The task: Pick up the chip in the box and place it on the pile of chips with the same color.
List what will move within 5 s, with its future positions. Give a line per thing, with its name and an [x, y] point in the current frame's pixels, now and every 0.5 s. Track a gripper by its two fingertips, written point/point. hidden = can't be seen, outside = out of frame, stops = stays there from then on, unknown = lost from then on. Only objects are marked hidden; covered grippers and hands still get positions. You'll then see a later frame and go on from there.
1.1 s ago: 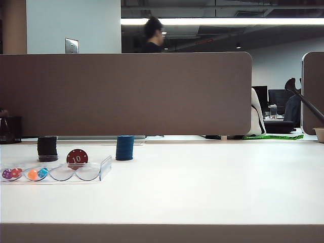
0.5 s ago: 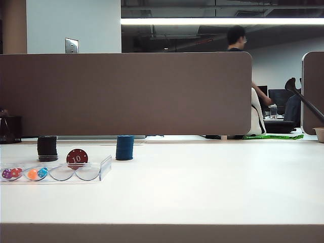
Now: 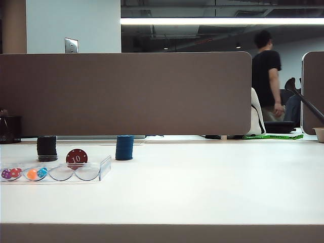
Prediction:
robot's right gripper: outside [286, 33]/[286, 33] [197, 73]/[197, 73] [190, 69]/[190, 69] [189, 77]/[189, 77] [182, 93]/[182, 93] [182, 93]/[182, 93] [184, 93]/[184, 93] [229, 69]/[229, 69] [302, 64]/[302, 64] outside

